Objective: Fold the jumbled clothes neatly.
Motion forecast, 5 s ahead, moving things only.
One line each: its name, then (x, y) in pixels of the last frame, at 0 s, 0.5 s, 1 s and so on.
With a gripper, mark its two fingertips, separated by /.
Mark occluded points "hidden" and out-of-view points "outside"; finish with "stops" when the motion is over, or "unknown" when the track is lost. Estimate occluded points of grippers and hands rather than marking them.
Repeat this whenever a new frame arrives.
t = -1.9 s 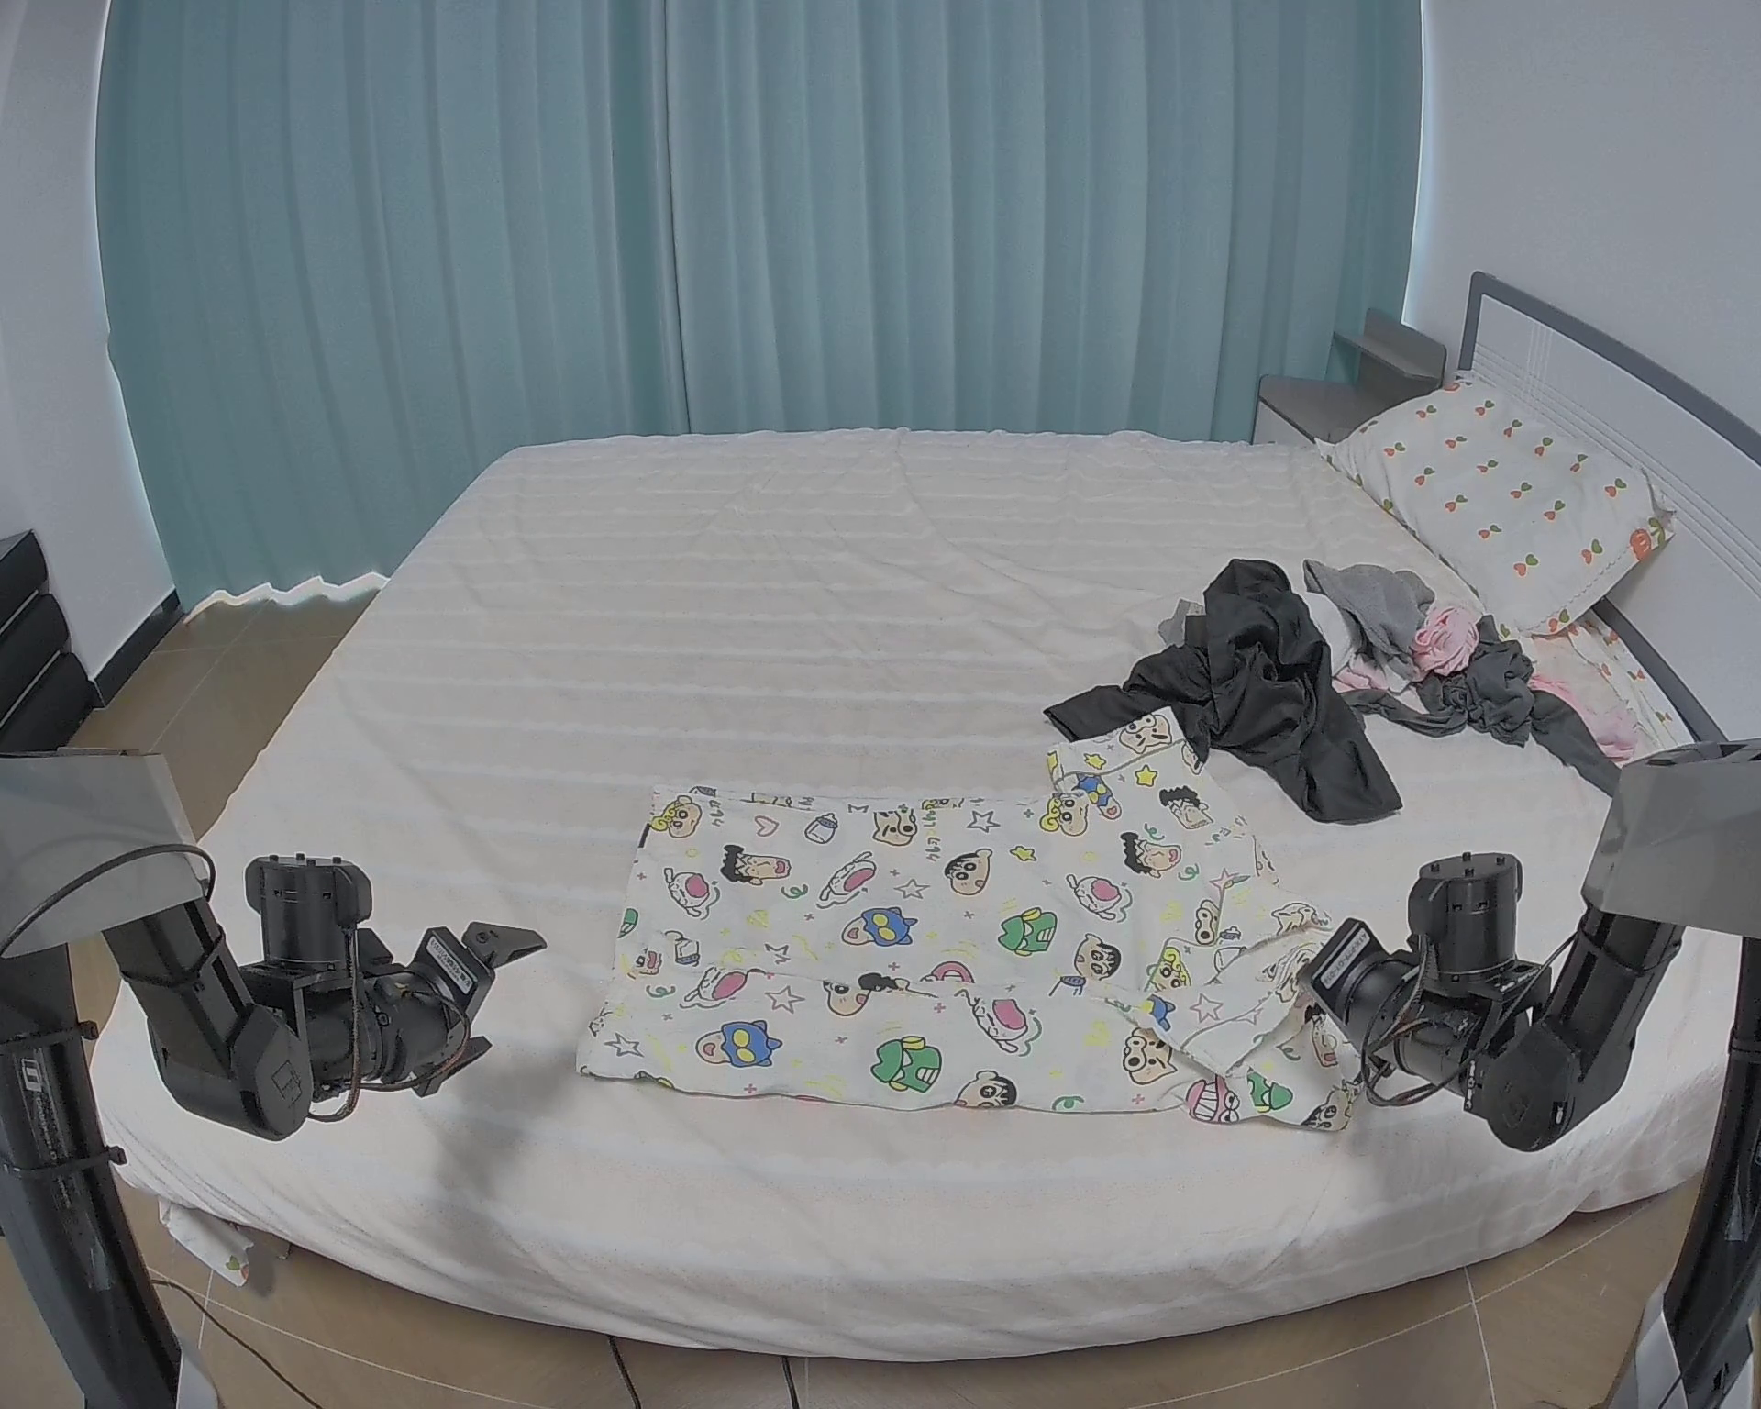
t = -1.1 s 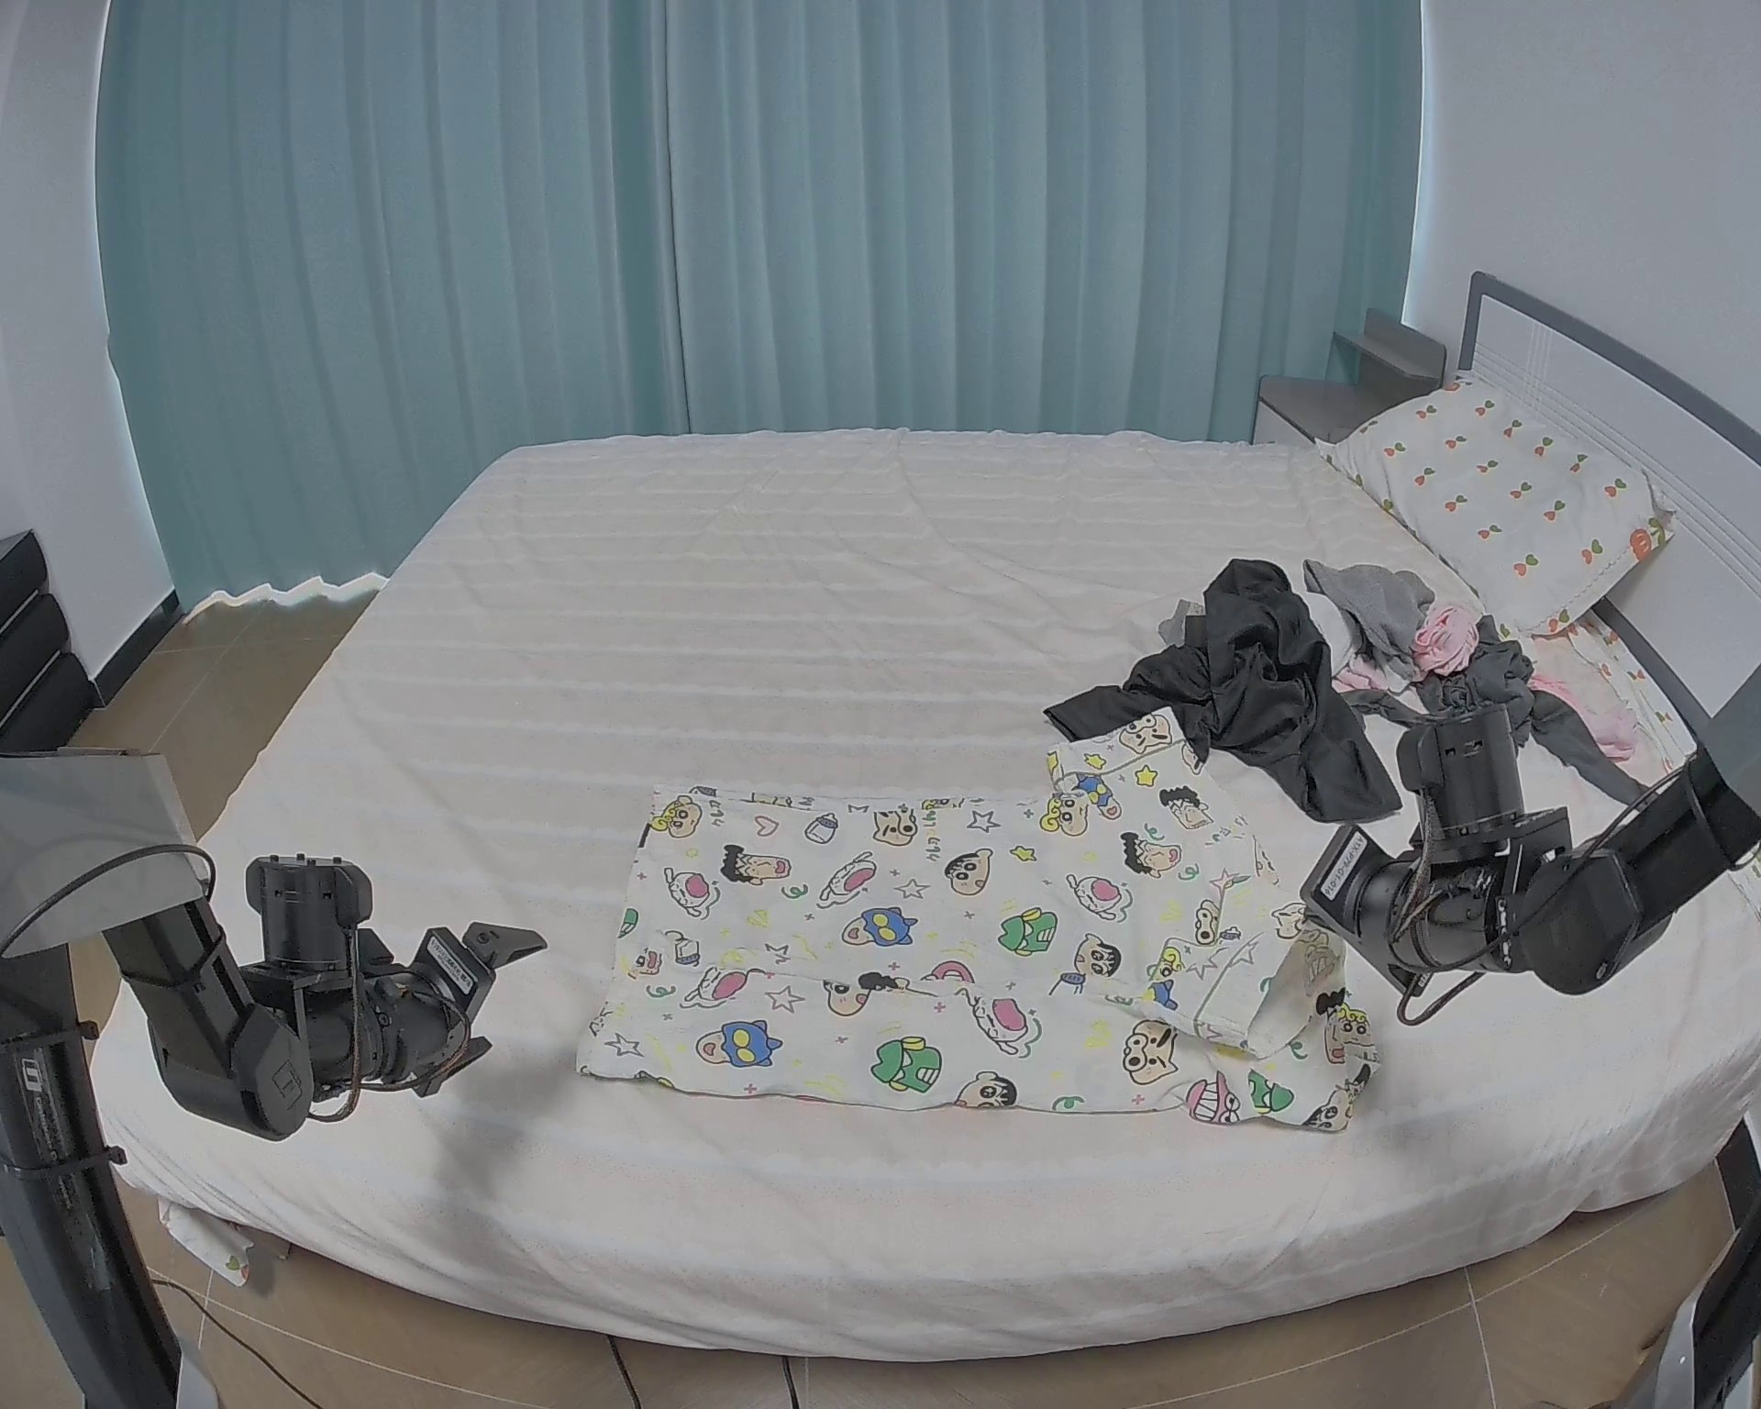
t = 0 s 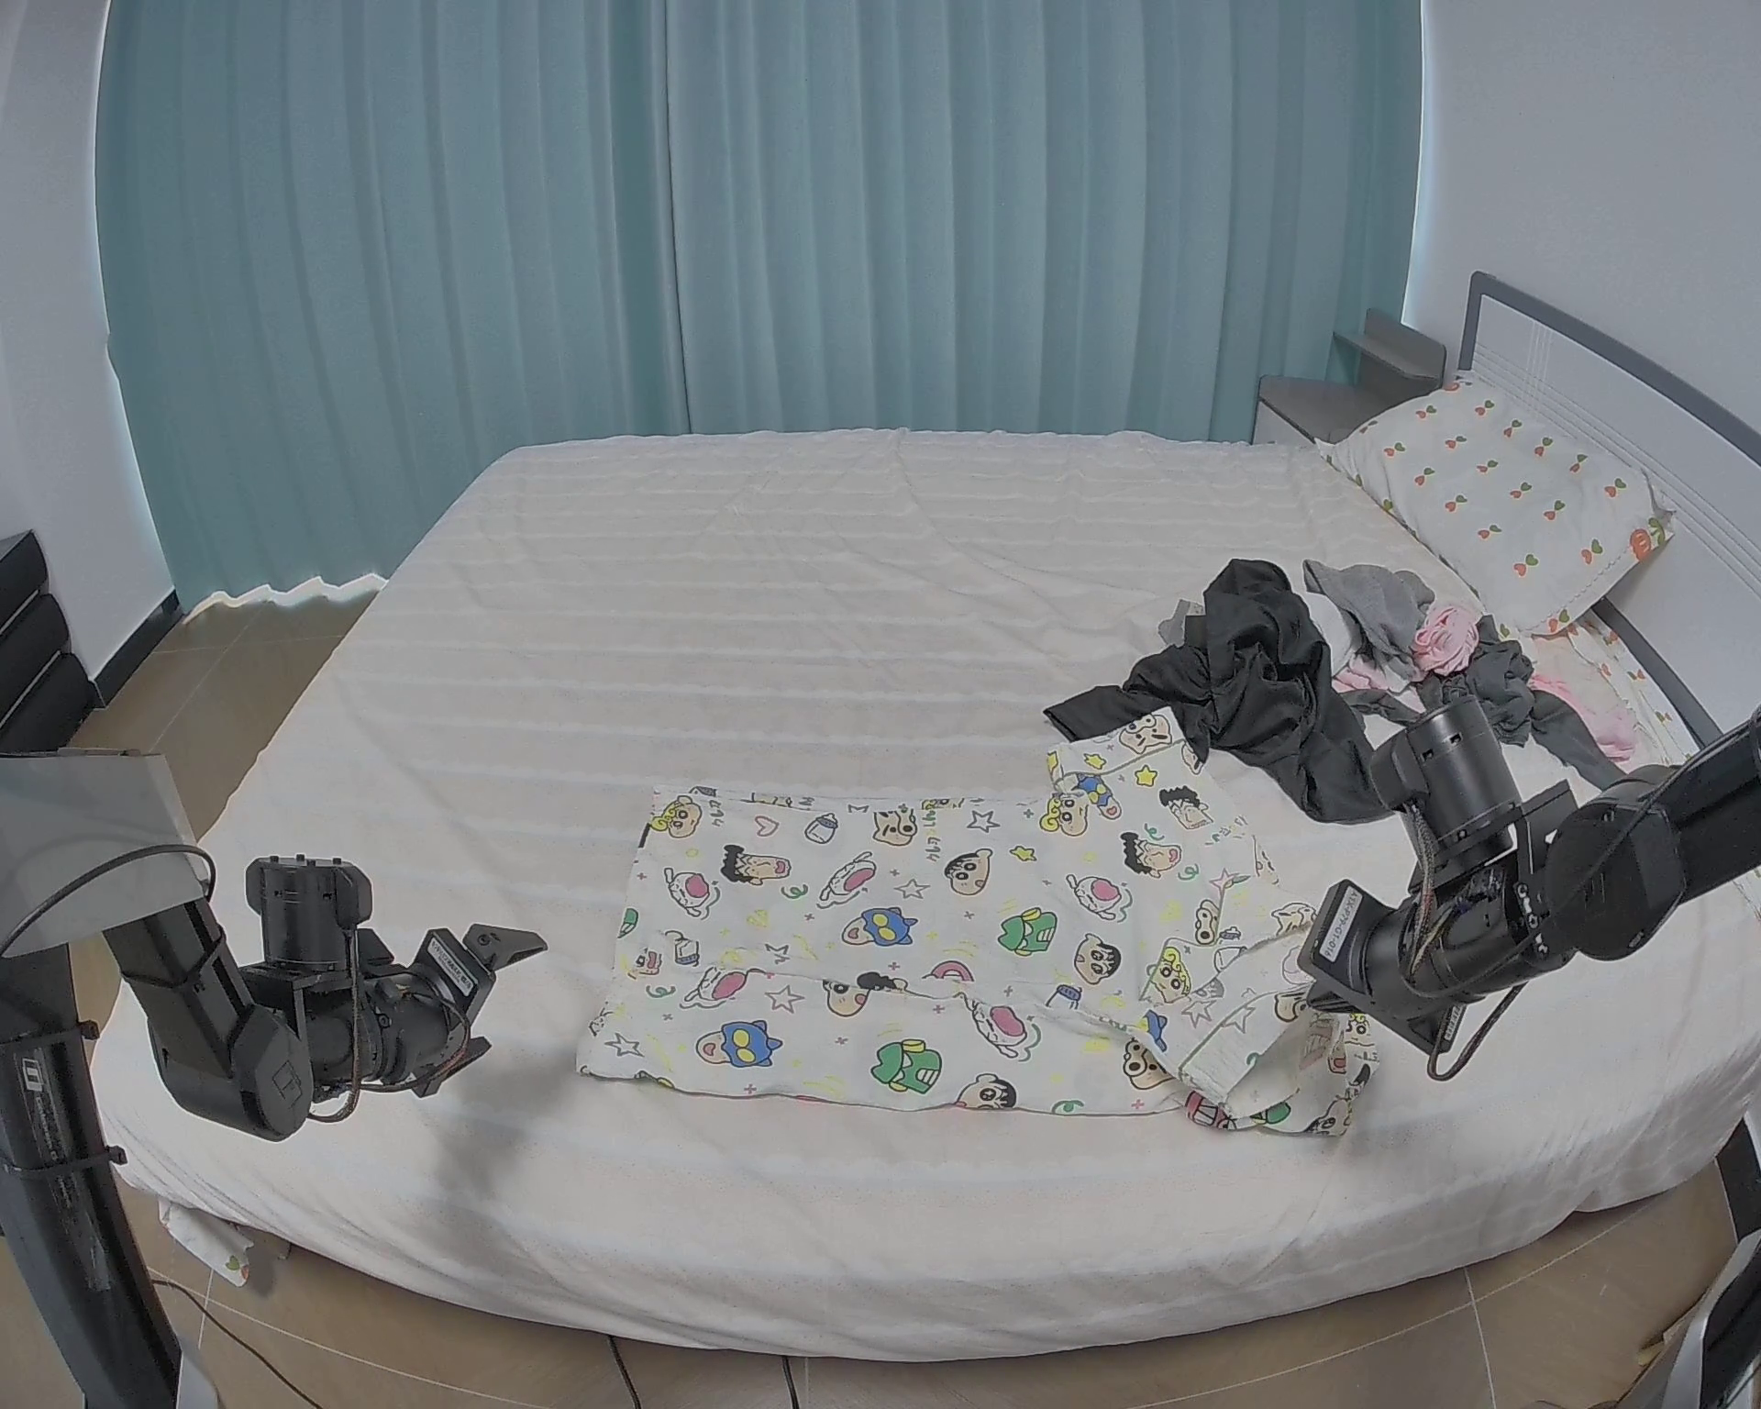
robot's right gripper: (1313, 1000)/(1318, 1004) (1297, 1046)/(1308, 1053) (1251, 1028)/(1359, 1098) (1268, 1014)/(1370, 1047) (1300, 1076)/(1371, 1084) (1297, 1073)/(1362, 1075) (1288, 1059)/(1352, 1067) (1314, 1078)/(1317, 1079) (1299, 1088)/(1302, 1088) (1284, 1060)/(1351, 1086) (1332, 939)/(1375, 1001)

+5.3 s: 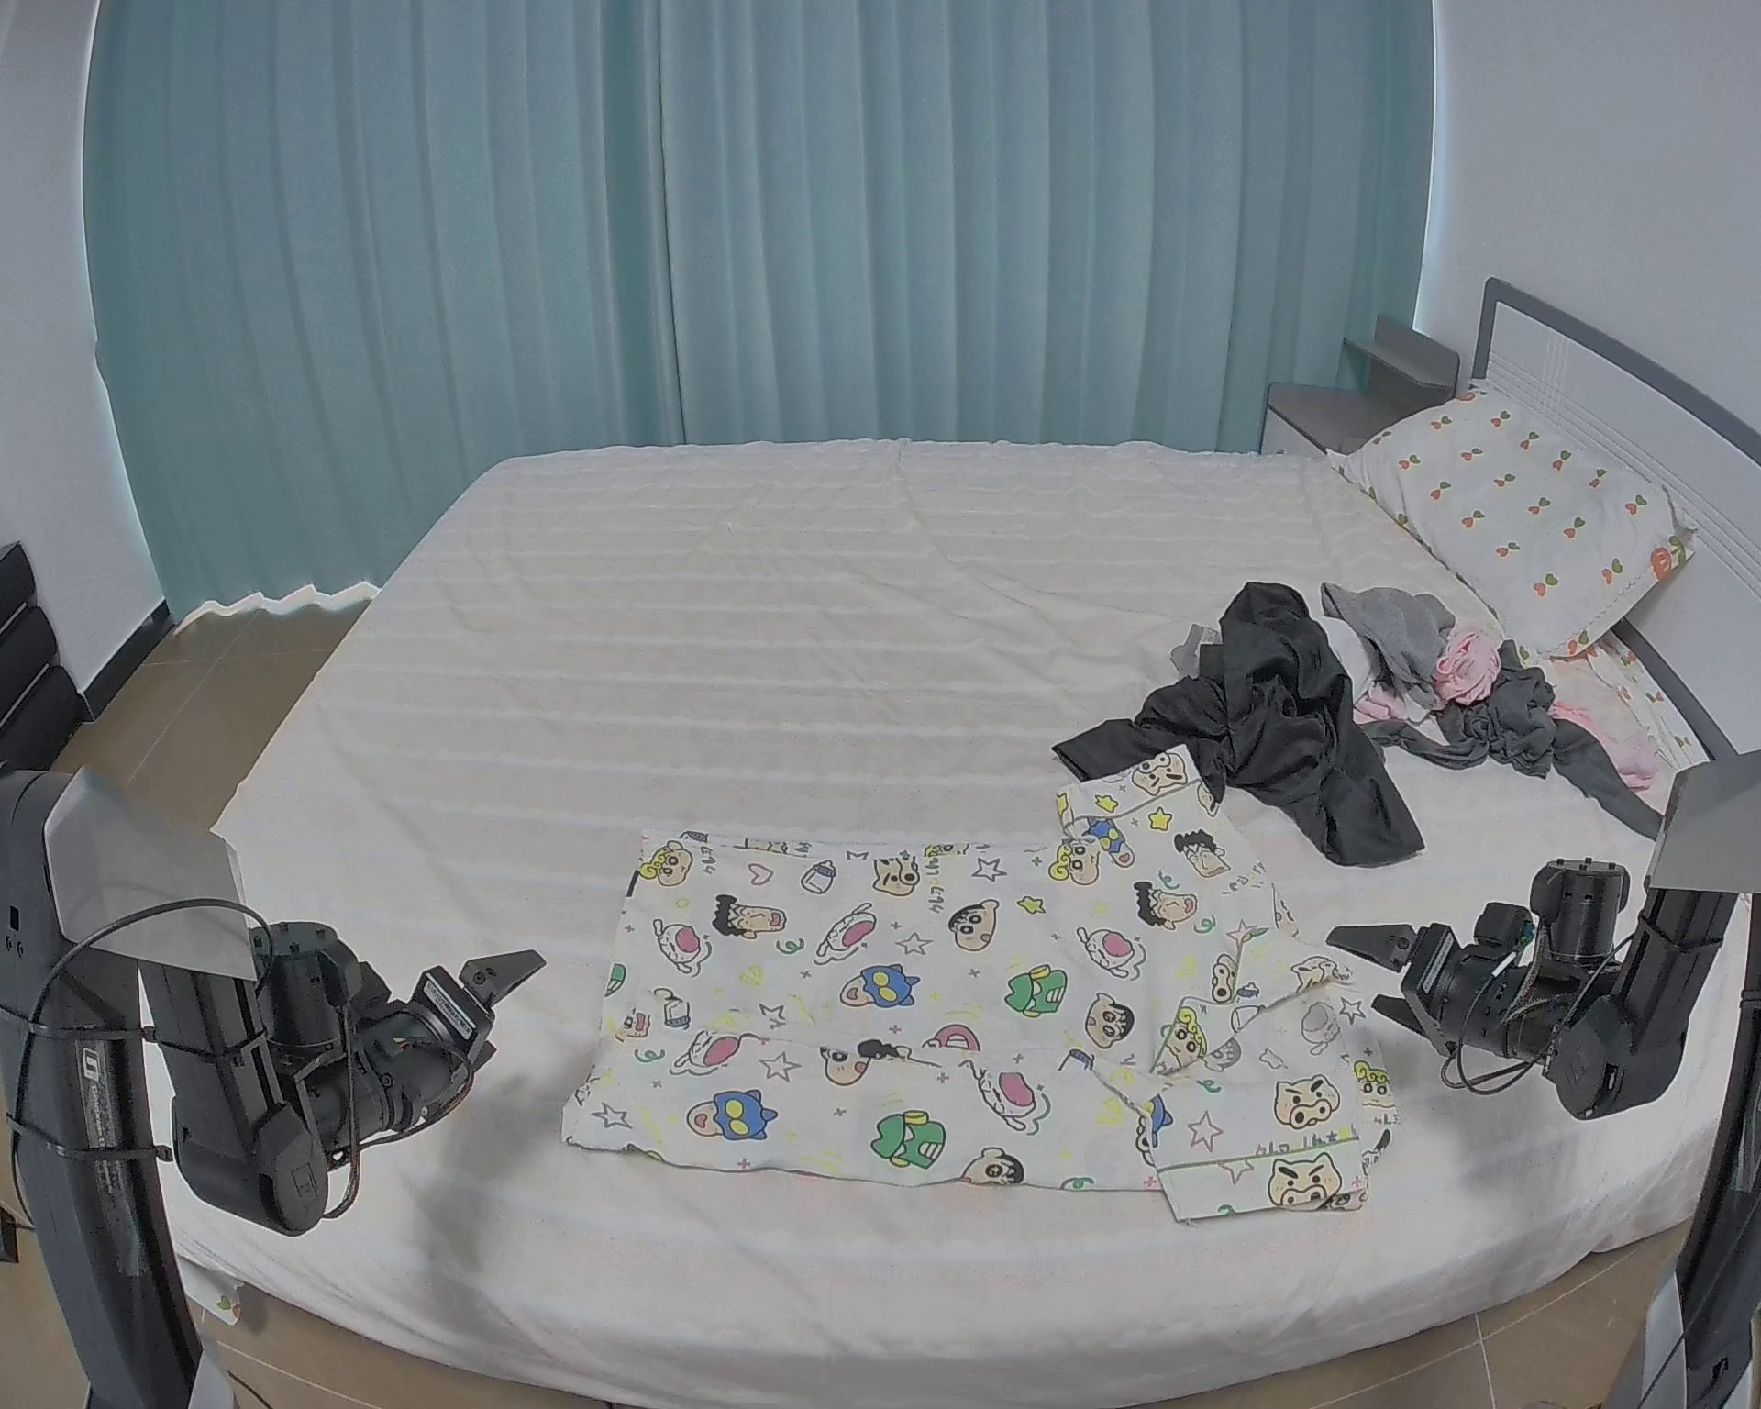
white cartoon-print pajama shirt: (993, 1010) (999, 1065) stops
robot's left gripper: (491, 1047)/(538, 964) (532, 1088)/(597, 1040) (601, 1114)/(683, 1104) (597, 1065)/(686, 1070) (606, 1076)/(674, 1084) (628, 1084)/(633, 1084) (601, 1064)/(624, 1066) (590, 1071)/(687, 1082) (598, 1061)/(696, 1074) (607, 1079)/(704, 1093) (607, 1087)/(701, 1101)

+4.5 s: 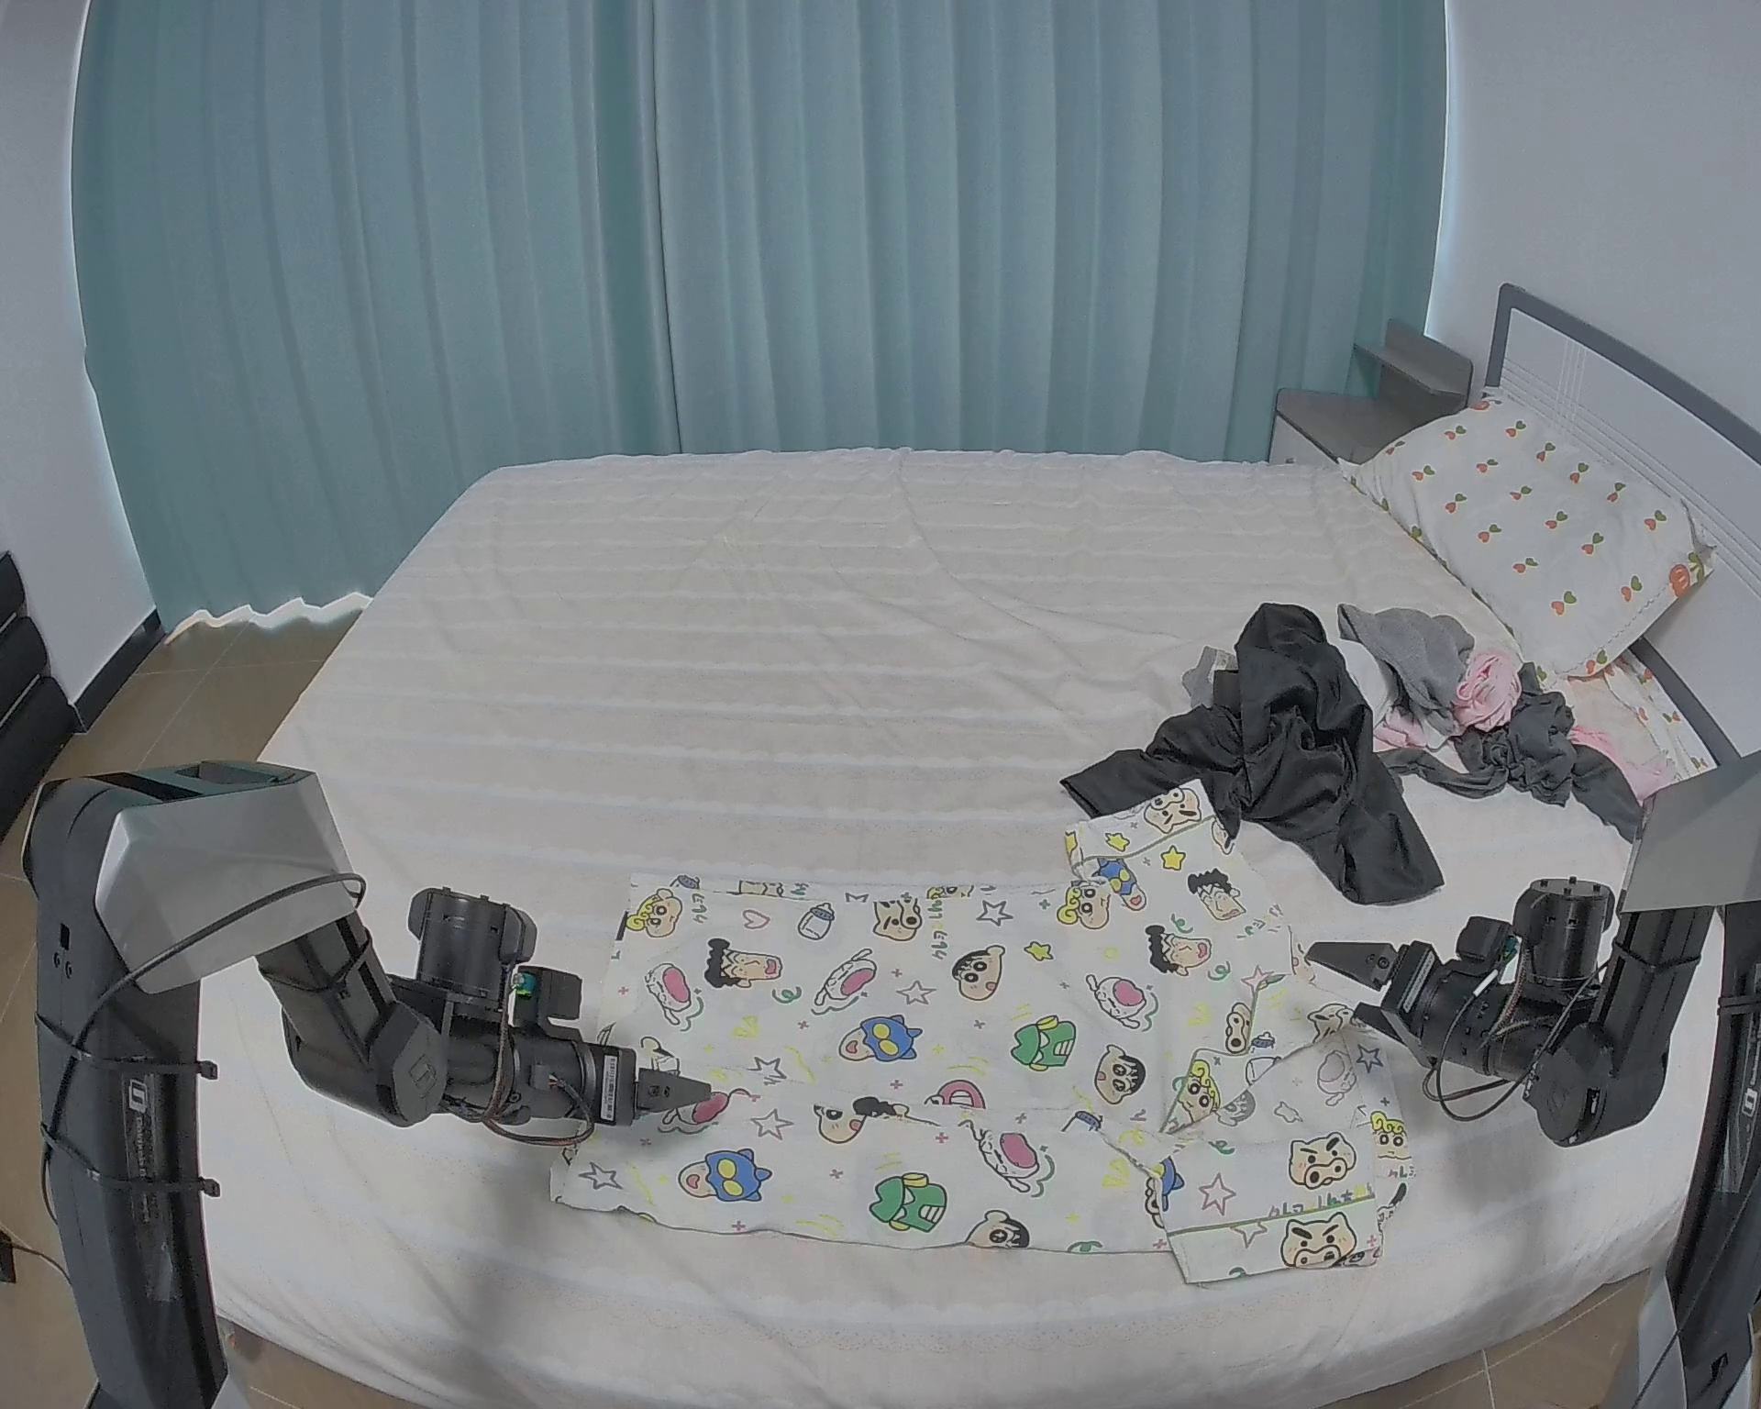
white cartoon-print pajama shirt: (999, 1065) (999, 1065) (999, 1065) (999, 1065) (999, 1065) (999, 1065) (998, 1065) (997, 1065) (996, 1065) (1001, 1101) (1004, 1106)
robot's left gripper: (607, 1079)/(704, 1093) (607, 1087)/(701, 1101) (639, 1095)/(645, 1096) (607, 1086)/(637, 1090) (572, 1102)/(670, 1124) (507, 1099)/(613, 1125) (479, 1128)/(586, 1170) (449, 1128)/(555, 1172) (497, 1070)/(605, 1056) (544, 977)/(652, 954) (599, 957)/(704, 935)

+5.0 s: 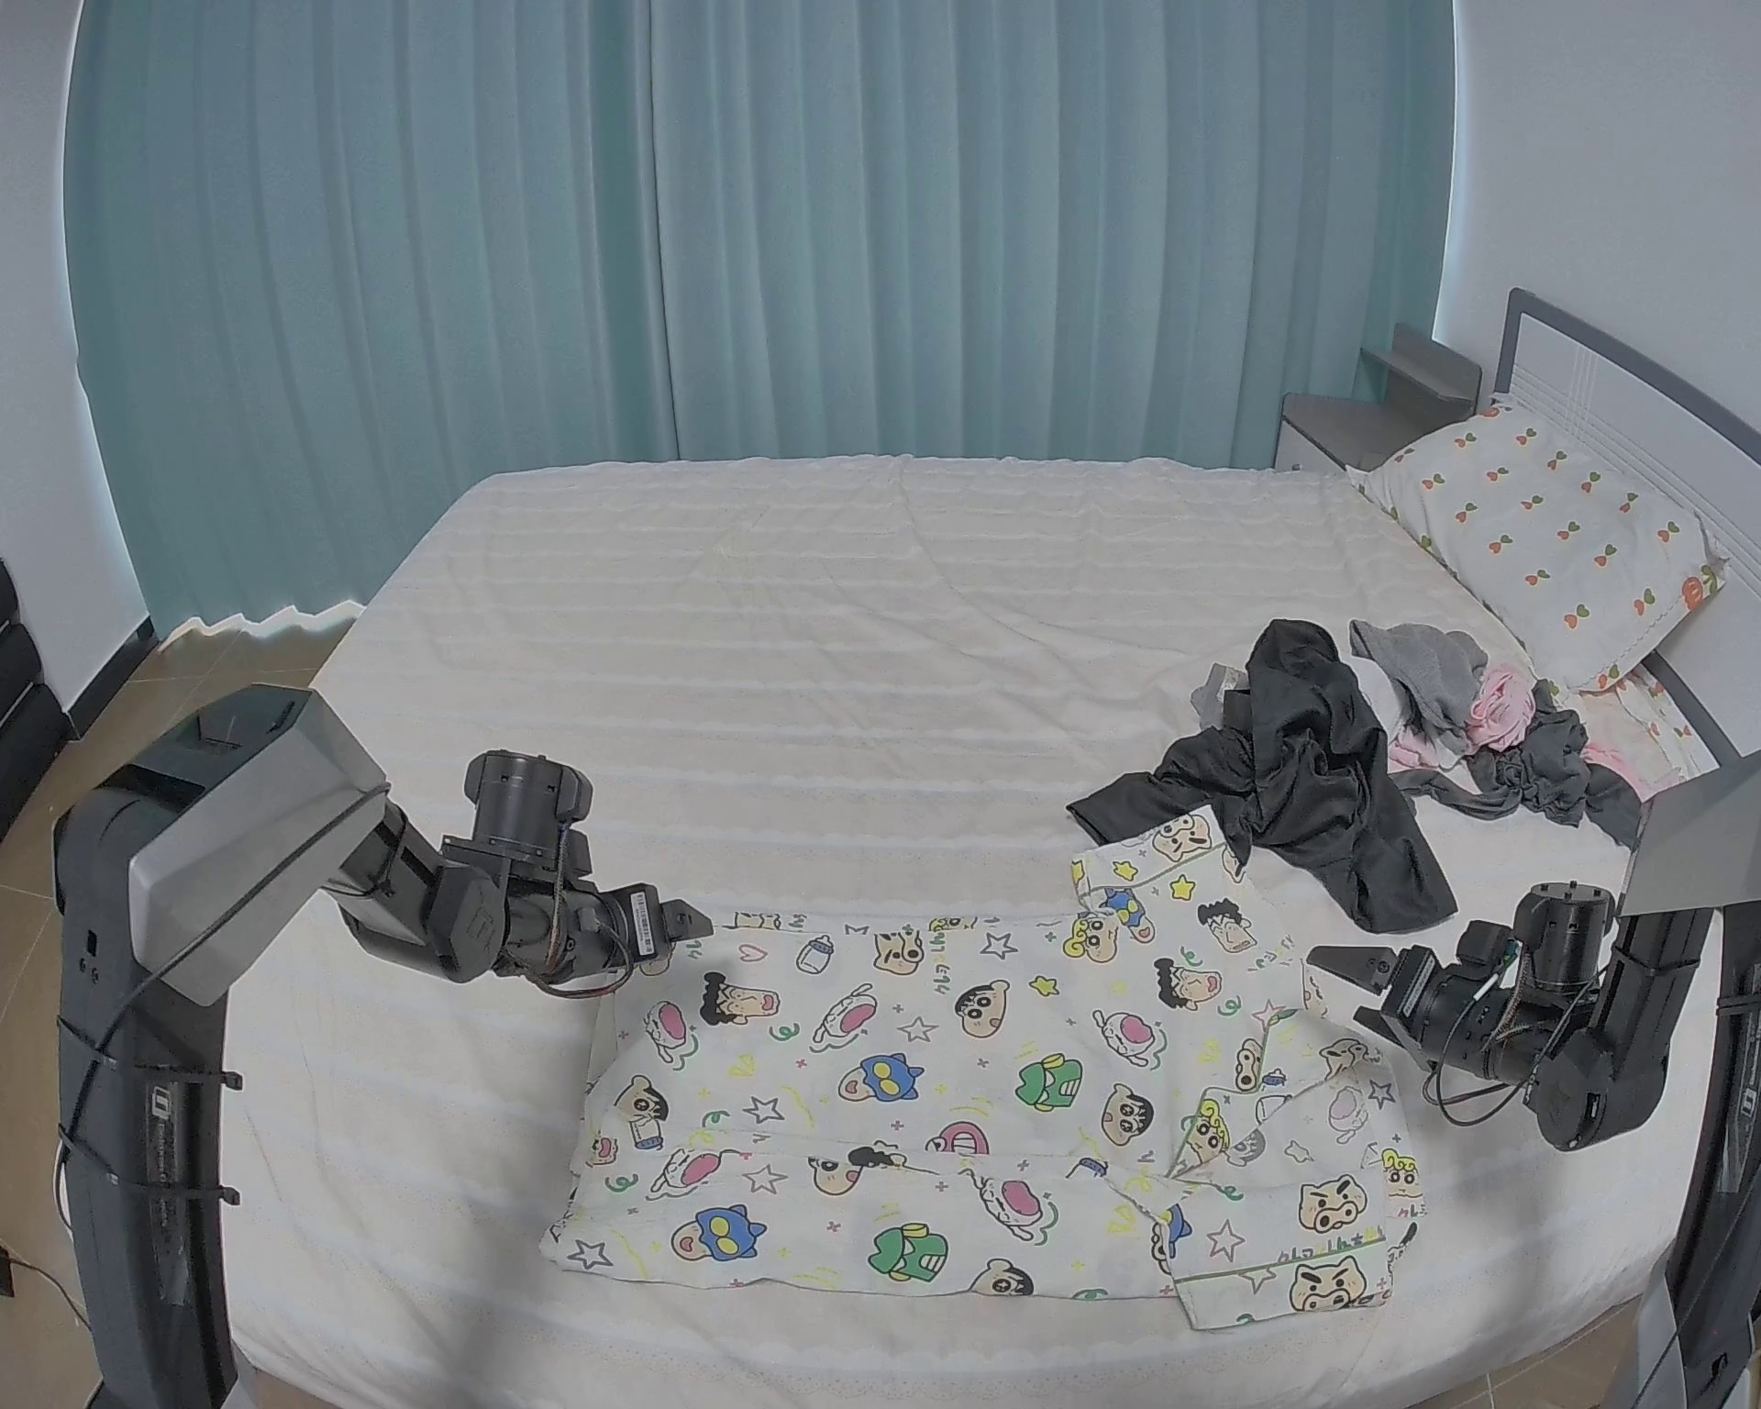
robot's left gripper: (599, 957)/(704, 935) (620, 957)/(720, 935) (663, 935)/(669, 934) (654, 894)/(658, 893) (614, 911)/(692, 890) (594, 944)/(693, 928) (651, 934)/(658, 933) (641, 920)/(646, 919) stops
robot's right gripper: (1312, 955)/(1357, 1011) (1307, 956)/(1352, 1010) (1306, 956)/(1352, 1010) (1307, 953)/(1352, 1007) (1300, 949)/(1347, 1003) (1300, 951)/(1346, 1004) (1294, 931)/(1342, 985) (1242, 837)/(1301, 896) (1191, 889)/(1261, 931) (1203, 909)/(1208, 912) (1225, 894)/(1227, 896)

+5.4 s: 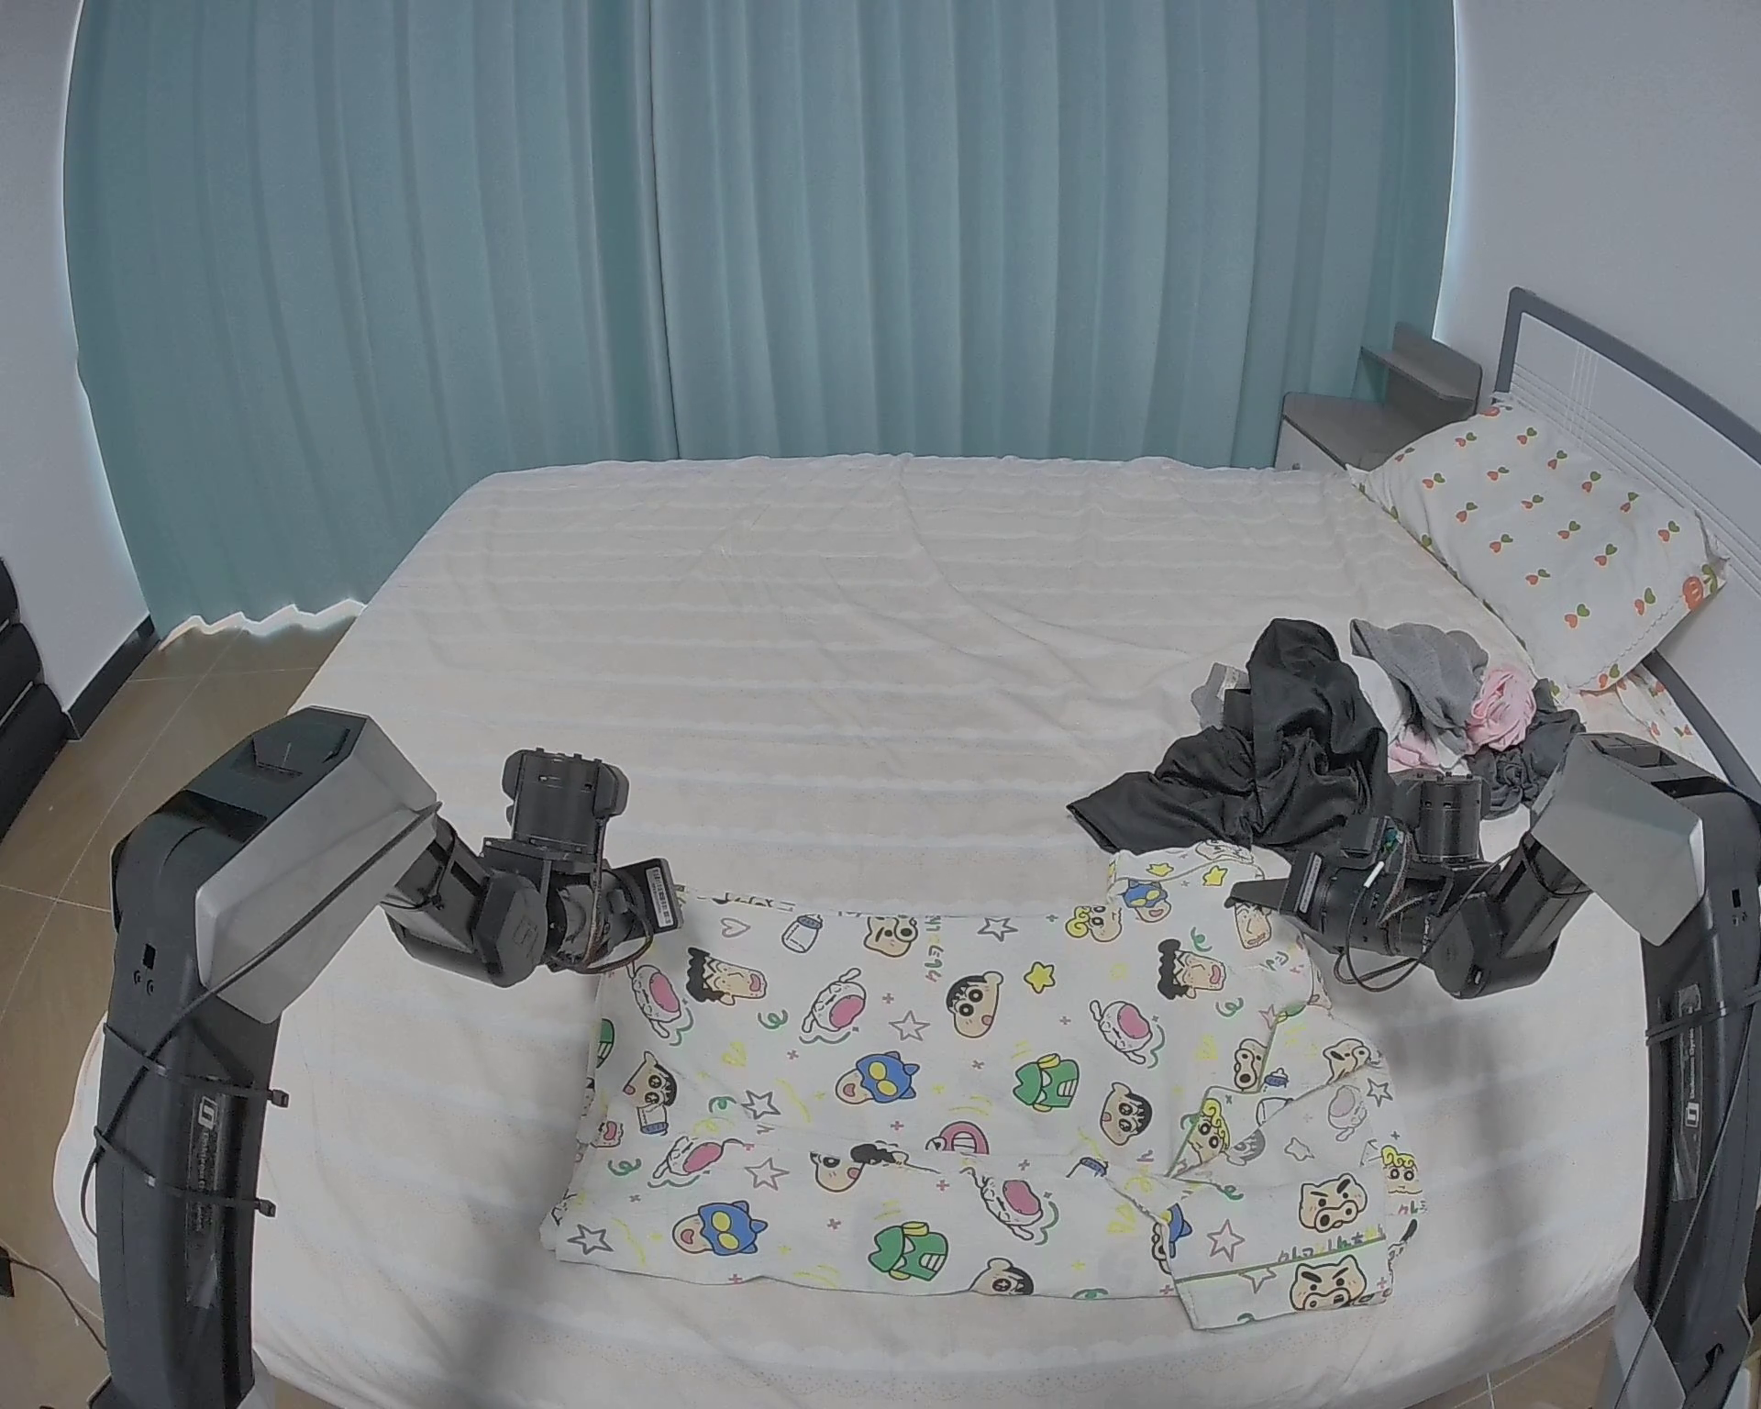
white cartoon-print pajama shirt: (1004, 1098) (996, 1117) (996, 1142) (996, 1164) stops
robot's left gripper: (637, 906)/(642, 905) (624, 930)/(629, 929) (616, 988)/(621, 987) (615, 1059)/(620, 1058) (613, 1107)/(618, 1107) (537, 1104)/(650, 1101) (477, 1106)/(565, 1062) (510, 1108)/(569, 1028) (511, 1113)/(570, 1034) (523, 1088)/(596, 1027) (587, 1087)/(677, 1050)
robot's right gripper: (1239, 893)/(1241, 894) (1257, 928)/(1259, 929) (1272, 1012)/(1275, 1012) (1289, 1085)/(1292, 1084) (1292, 1137)/(1296, 1136) (1282, 1136)/(1349, 1116) (1347, 1079)/(1412, 1073) (1238, 1044)/(1299, 1062) (1230, 1095)/(1303, 1117) (1269, 1038)/(1331, 1076) (1276, 1010)/(1335, 1051)

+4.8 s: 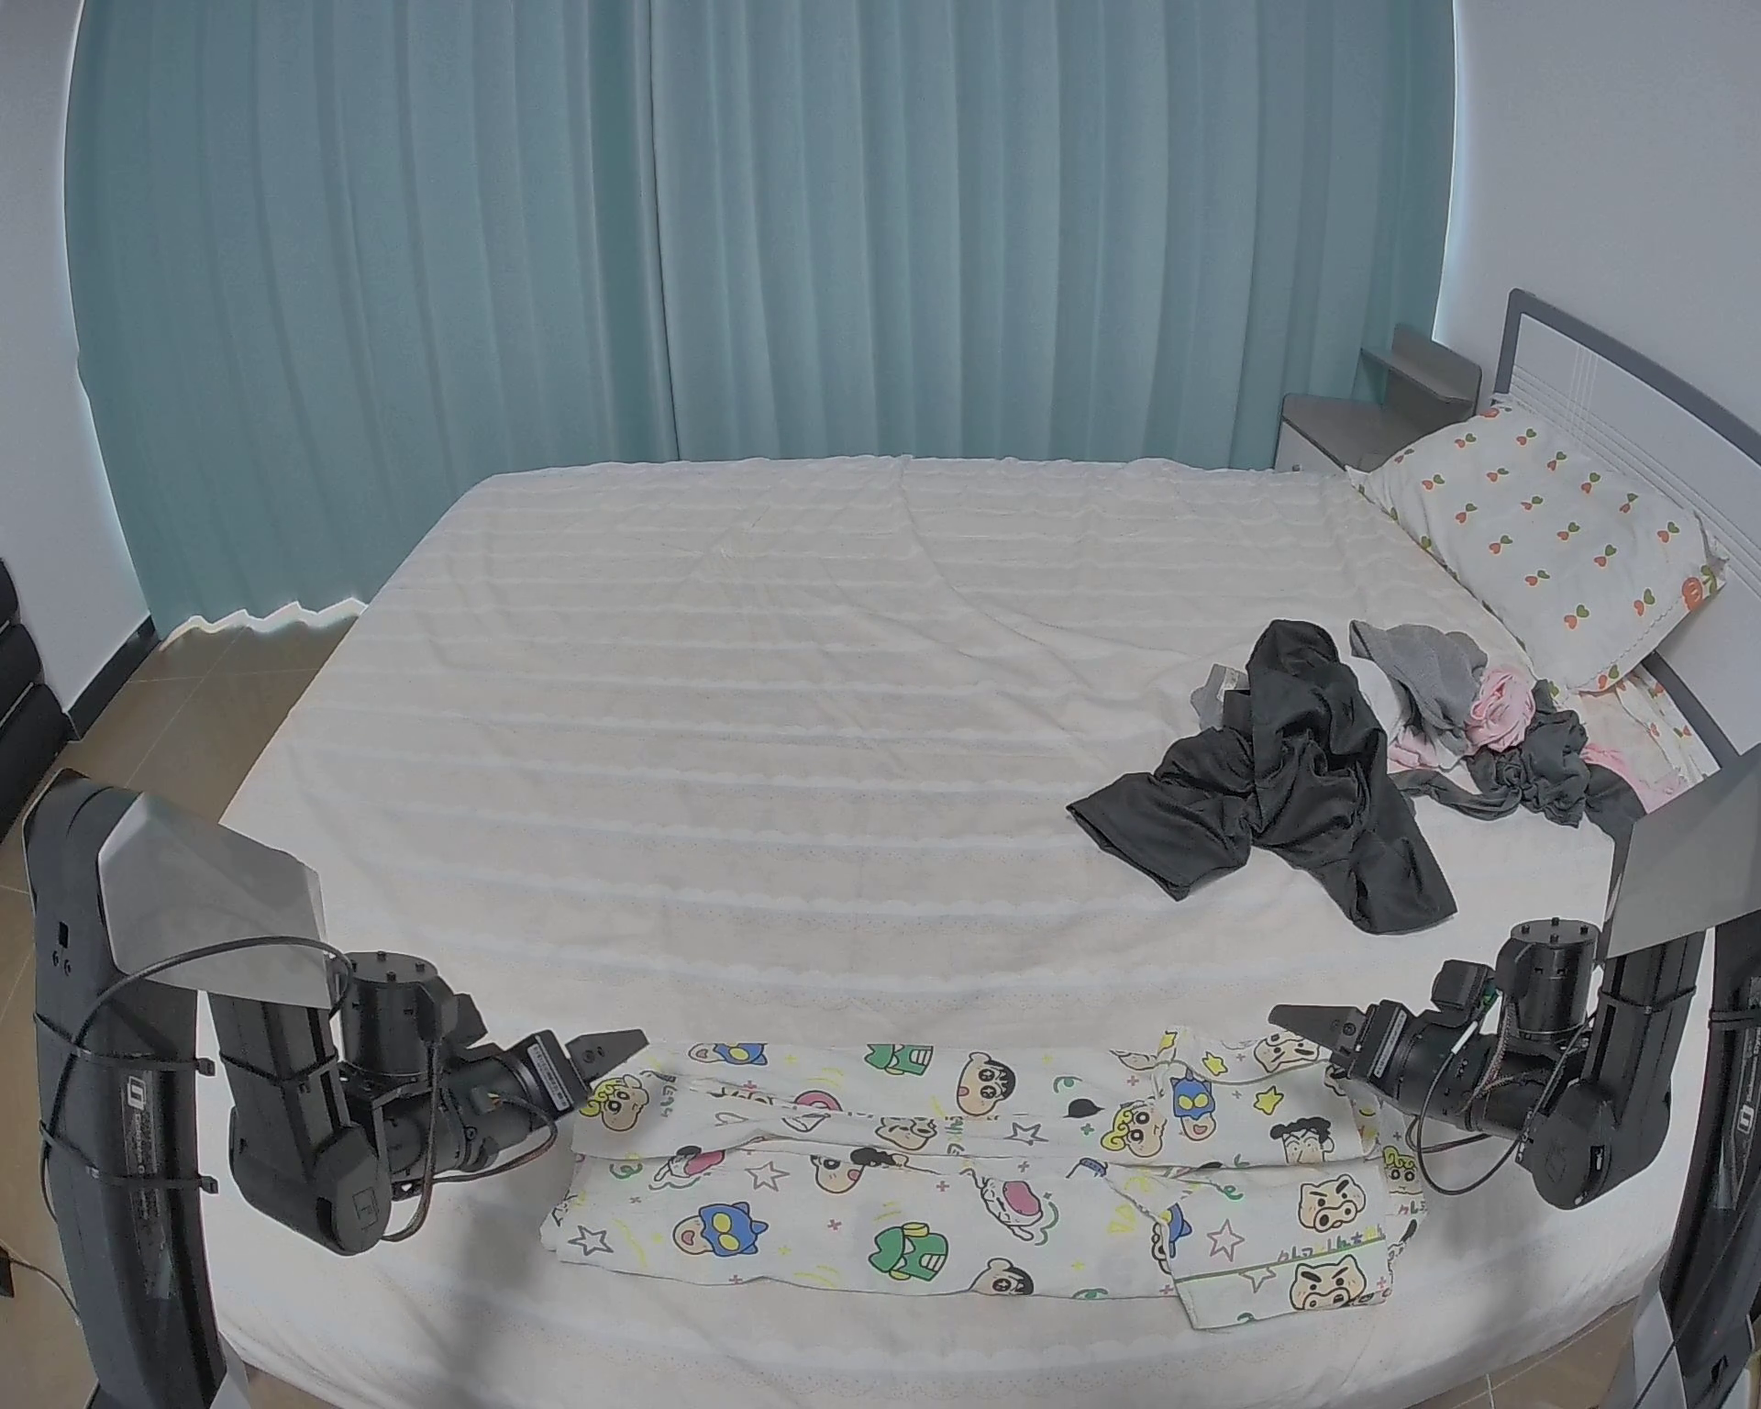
robot's left gripper: (565, 1090)/(650, 1046) (586, 1096)/(676, 1061) (614, 1069)/(618, 1068) (619, 980)/(623, 978) (631, 893)/(634, 892) (637, 868)/(641, 866) (606, 976)/(618, 972) (586, 1039)/(685, 1034) (511, 1103)/(623, 1127) (522, 1062)/(634, 1074) (517, 1048)/(635, 1061)
robot's right gripper: (1277, 1011)/(1335, 1052) (1274, 1012)/(1333, 1053) (1270, 1019)/(1329, 1059) (1267, 1023)/(1326, 1063) (1251, 1051)/(1312, 1088) (1230, 1090)/(1295, 1125) (1225, 1097)/(1292, 1131) (1223, 1104)/(1291, 1136) stops

